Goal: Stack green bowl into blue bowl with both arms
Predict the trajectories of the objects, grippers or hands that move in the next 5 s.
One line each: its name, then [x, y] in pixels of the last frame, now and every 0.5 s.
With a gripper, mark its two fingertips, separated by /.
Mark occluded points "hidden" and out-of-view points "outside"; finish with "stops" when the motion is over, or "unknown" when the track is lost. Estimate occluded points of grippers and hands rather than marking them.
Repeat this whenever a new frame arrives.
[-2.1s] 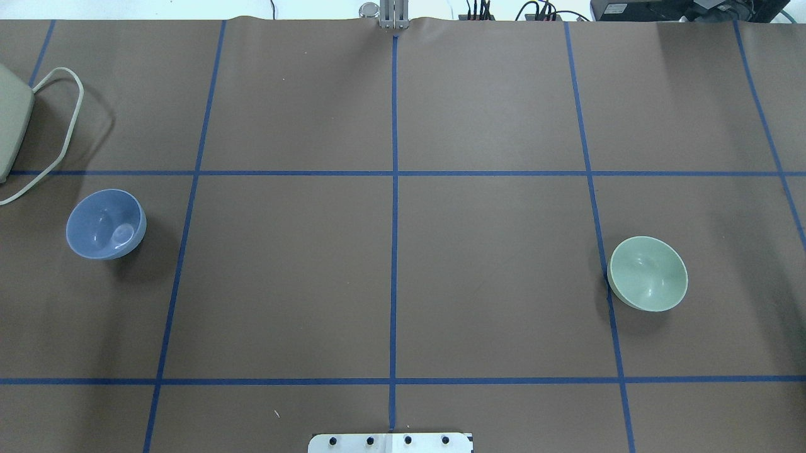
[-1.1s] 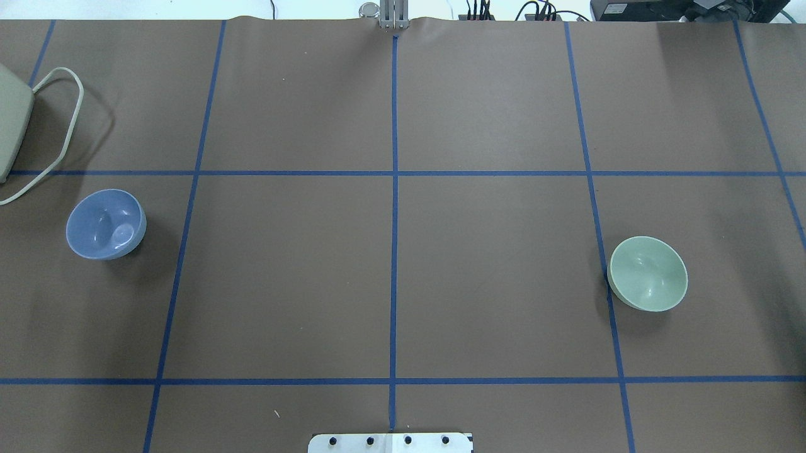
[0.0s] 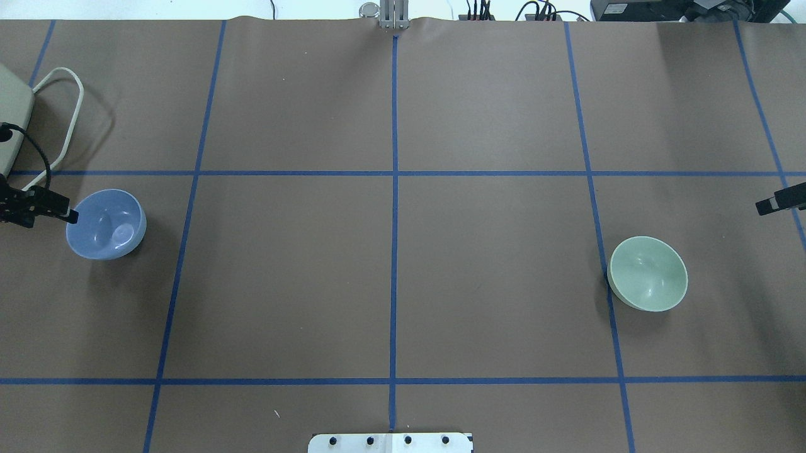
blue bowl: [106, 224] [106, 224] [106, 224] [106, 224] [106, 224] [111, 220] [121, 214] [120, 213] [125, 209] [128, 205] [129, 204]
robot's left gripper: [32, 223]/[74, 219] [44, 223]/[81, 221] [53, 222]/[86, 219] [63, 224]/[93, 222] [69, 226]/[98, 224] [78, 224]/[100, 222] [93, 221]/[95, 220] [92, 221]/[94, 221] [97, 217]/[99, 216] [100, 213]/[102, 213] [102, 212]/[104, 211]
robot's right gripper: [761, 209]/[798, 204] [738, 232]/[771, 227] [707, 250]/[737, 244] [684, 261]/[714, 255] [670, 270]/[702, 262] [666, 275]/[697, 266] [663, 275]/[694, 265] [660, 278]/[691, 268] [656, 281]/[686, 270] [658, 282]/[680, 274] [663, 280]/[673, 276]

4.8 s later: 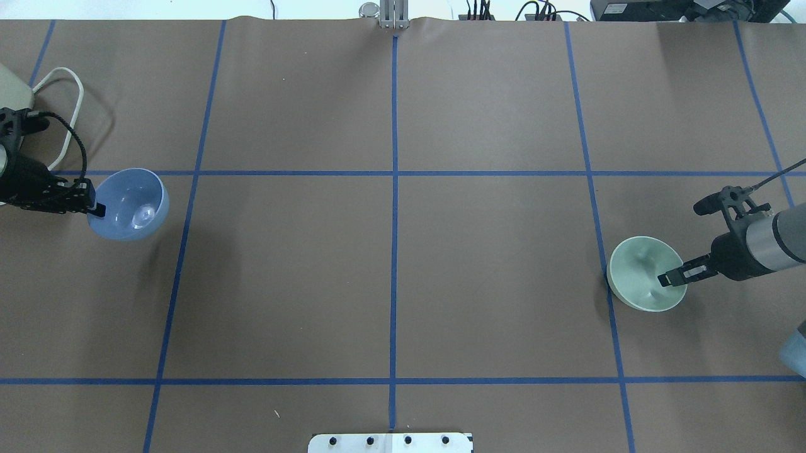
blue bowl: [128, 204] [129, 203] [130, 202] [131, 201] [132, 200] [173, 185] [268, 189] [328, 210] [365, 218] [384, 218] [385, 218]
green bowl: [647, 273] [645, 276] [643, 275] [642, 268] [641, 260] [613, 222] [572, 192] [524, 185] [490, 182] [468, 185] [444, 192]
robot's left gripper: [101, 212]/[103, 212] [103, 212]/[104, 211] [103, 212]/[105, 212] [102, 212]/[104, 212] [106, 209]/[108, 208] [144, 201]/[146, 201] [236, 208]/[238, 207] [302, 235]/[304, 234] [332, 237]/[334, 236] [350, 235]/[352, 234] [355, 234]/[357, 233]
robot's right gripper: [661, 281]/[673, 276] [666, 278]/[672, 276] [668, 275]/[671, 274] [669, 272]/[671, 271] [662, 248]/[664, 247] [639, 218]/[641, 218] [599, 193]/[601, 193] [548, 191]/[551, 191] [519, 185]/[522, 186] [503, 191]/[506, 192] [478, 198]/[480, 199]

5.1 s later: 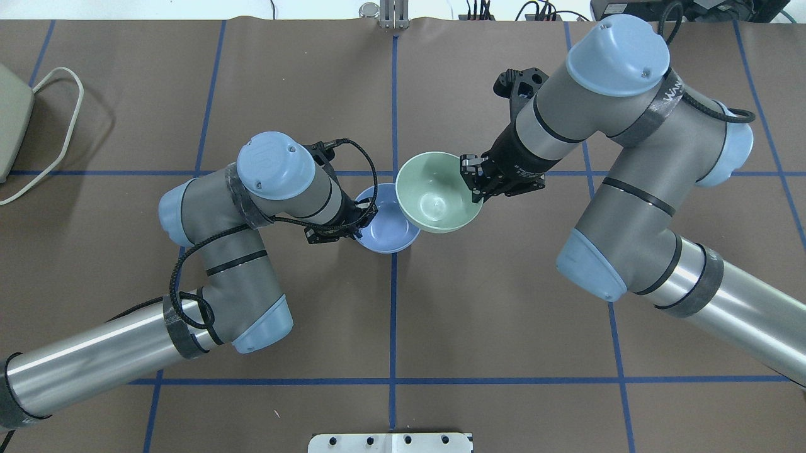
green bowl: [440, 193] [430, 198] [417, 200] [404, 201] [392, 203] [390, 216] [390, 221] stops
robot's left gripper: [355, 234]/[357, 233] [353, 235]/[361, 232] [334, 227]/[366, 216] [306, 207]/[338, 197] [283, 201]/[315, 190] [279, 199]/[311, 188] [277, 200]/[310, 189] [275, 202]/[308, 191] stops
robot's right gripper: [475, 198]/[478, 199] [466, 205]/[469, 205] [465, 207]/[467, 207] [455, 206]/[457, 206] [429, 206]/[432, 207] [426, 217]/[429, 217] [426, 222]/[429, 222] [426, 221]/[429, 221] [424, 221]/[430, 221] [414, 219]/[444, 217] [438, 191]/[487, 189]

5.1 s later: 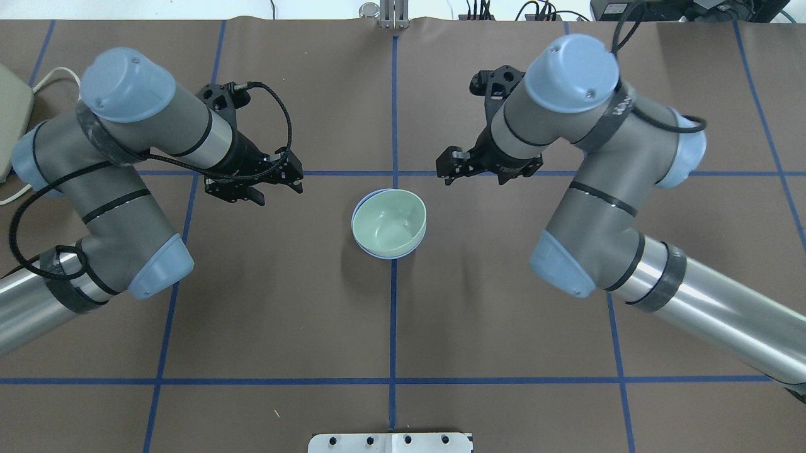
robot's left gripper: [264, 200]/[298, 189] [193, 199]/[228, 193] [81, 195]/[119, 197] outside/[35, 219] outside outside outside outside outside outside outside
robot's right gripper: [448, 183]/[497, 182] [516, 149]/[565, 151] [598, 142]/[648, 144] [694, 182]/[748, 184] [786, 208]/outside outside outside outside stops

